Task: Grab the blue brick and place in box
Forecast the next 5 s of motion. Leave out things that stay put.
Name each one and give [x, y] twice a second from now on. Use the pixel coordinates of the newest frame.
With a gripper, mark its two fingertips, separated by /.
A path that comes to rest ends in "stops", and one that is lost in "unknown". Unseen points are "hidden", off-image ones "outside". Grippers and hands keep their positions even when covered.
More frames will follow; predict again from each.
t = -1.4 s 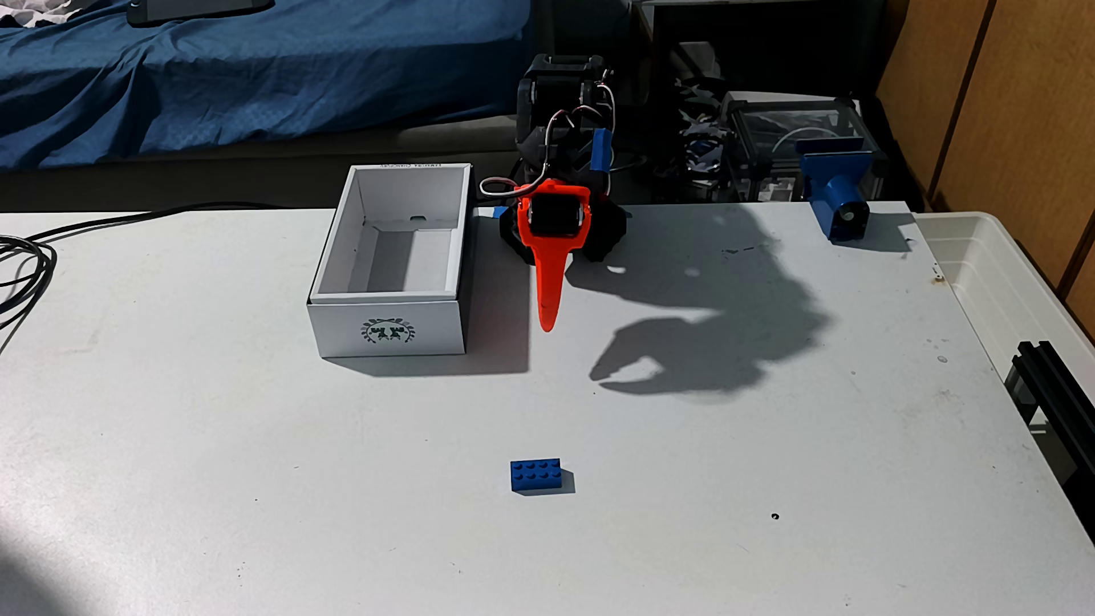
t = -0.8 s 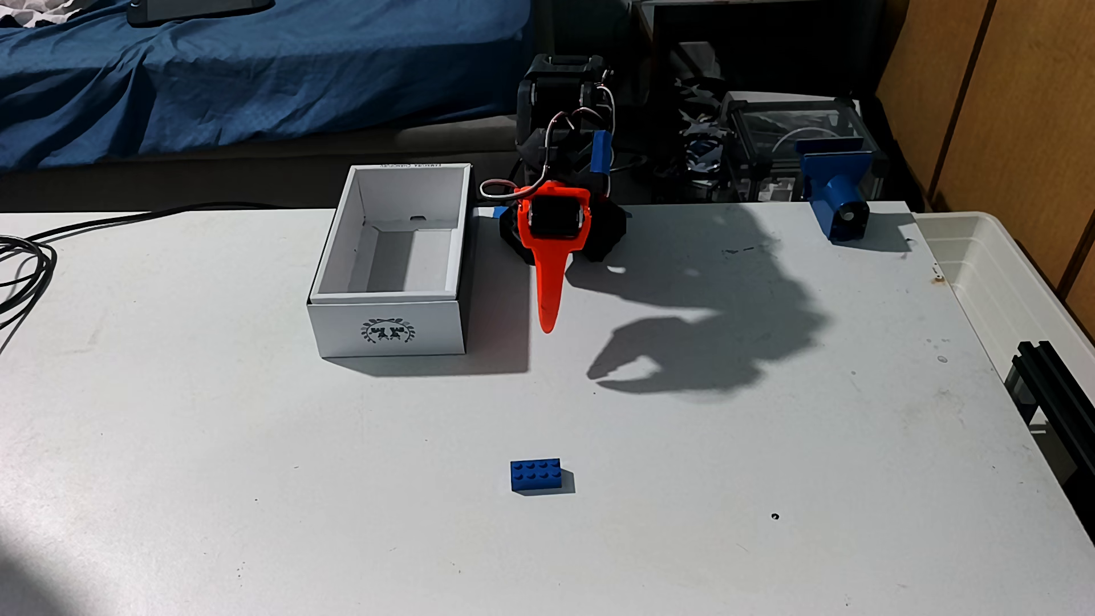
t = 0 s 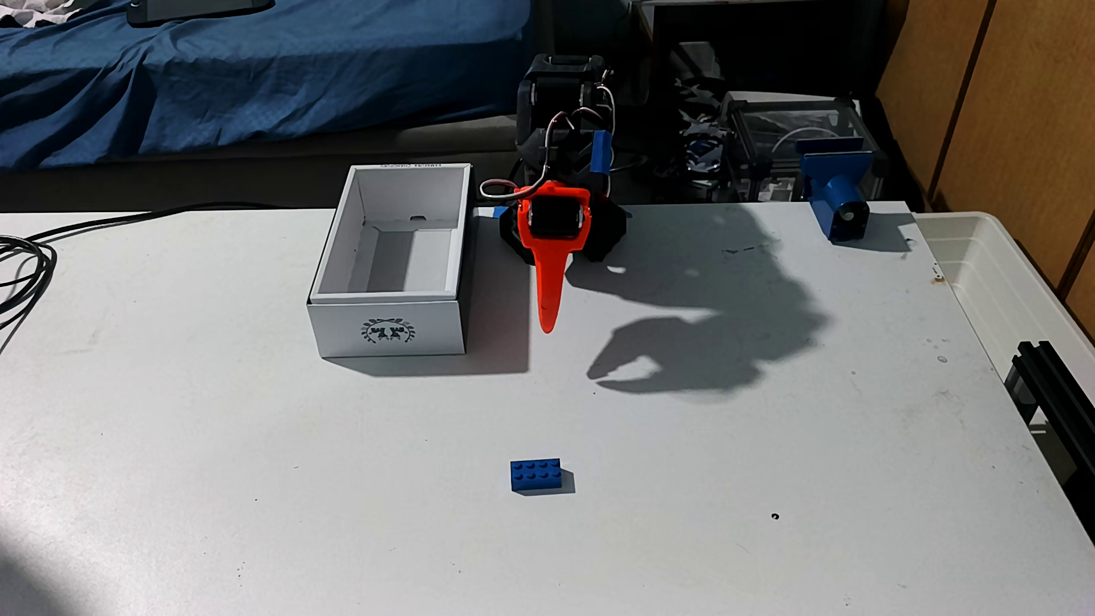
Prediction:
gripper: [549, 332]/[549, 332] [549, 332]/[549, 332] [549, 332]/[549, 332] [549, 332]/[549, 332] [549, 332]/[549, 332] [548, 333]/[548, 333] [548, 333]/[548, 333] [548, 333]/[548, 333] [547, 297]/[547, 297] [533, 253]/[533, 253] [524, 244]/[524, 244]

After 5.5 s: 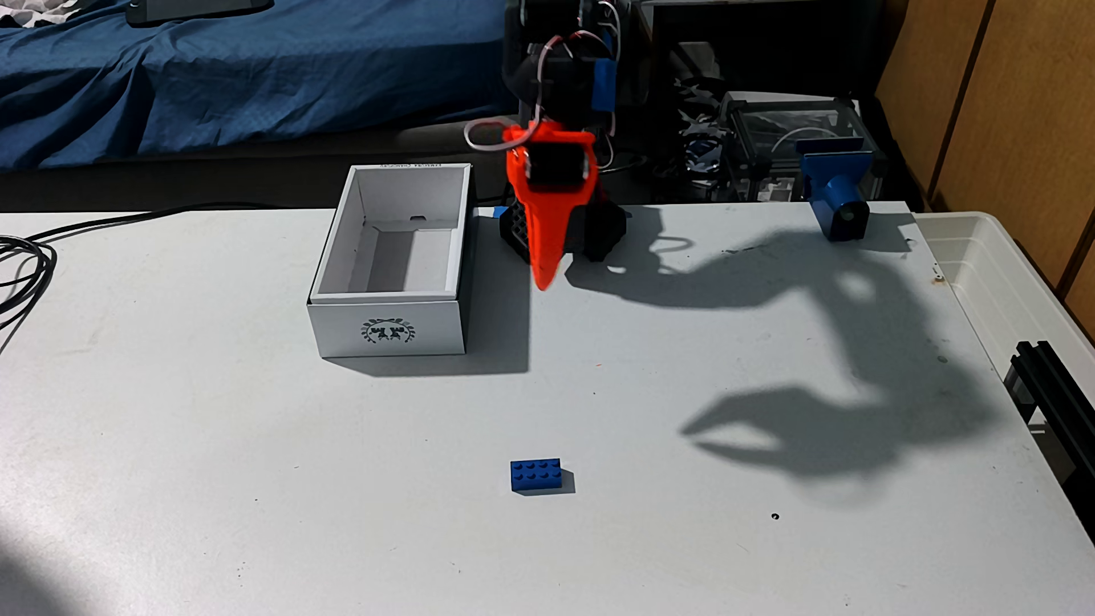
gripper: [541, 293]/[541, 293] [565, 339]/[565, 339] [545, 362]/[546, 370] [516, 386]/[515, 397] [513, 403]/[507, 435] [521, 416]/[514, 451] [543, 428]/[537, 464] [550, 449]/[544, 487] stops

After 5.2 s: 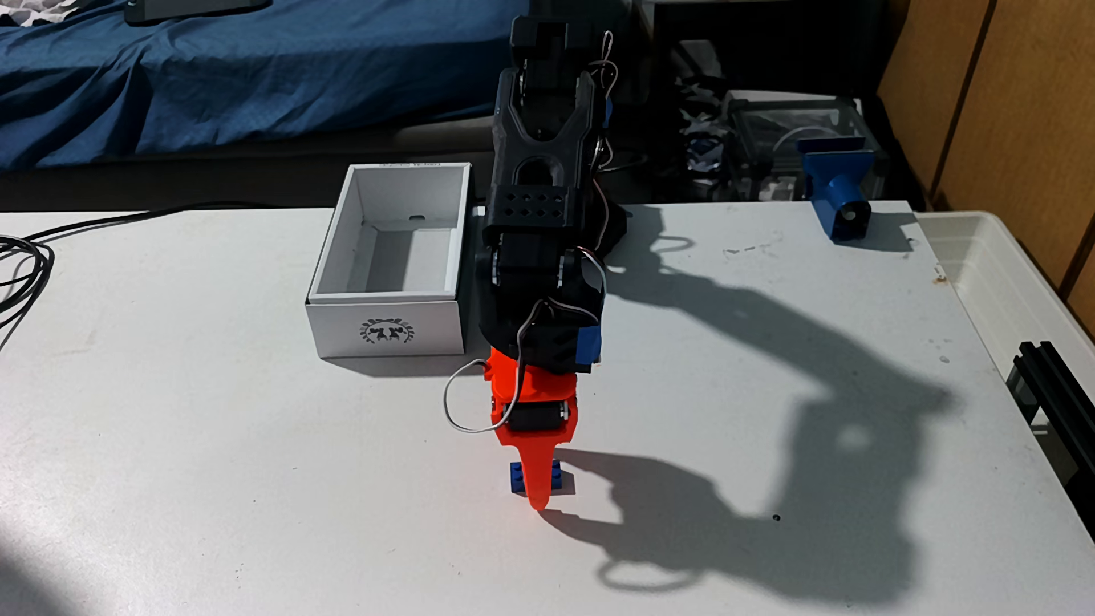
blue toy brick: [536, 476] [536, 472] [535, 467] [534, 457] [534, 449] [534, 445] [487, 367] [440, 290] [403, 234] [407, 265] [411, 296]
gripper: [538, 455]/[538, 494] [528, 450]/[528, 490] [528, 450]/[528, 476] [528, 449]/[528, 465] [528, 449]/[528, 461] [529, 443]/[529, 453] [505, 353]/[504, 361] [406, 252]/[403, 258] [397, 234]/[394, 240] [405, 243]/[402, 248] [399, 239]/[387, 259]

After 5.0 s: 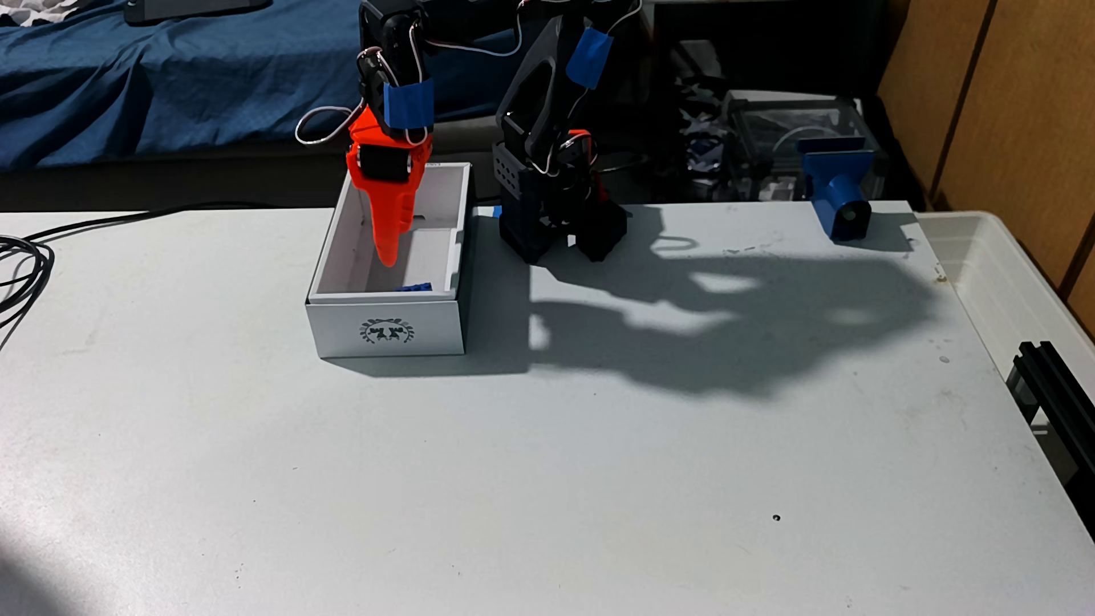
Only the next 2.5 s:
gripper: [399, 239]/[387, 259] [373, 190]/[353, 201] [485, 237]/[474, 237] [557, 303]/[557, 304] [577, 284]/[577, 274] [577, 264]/[576, 243]

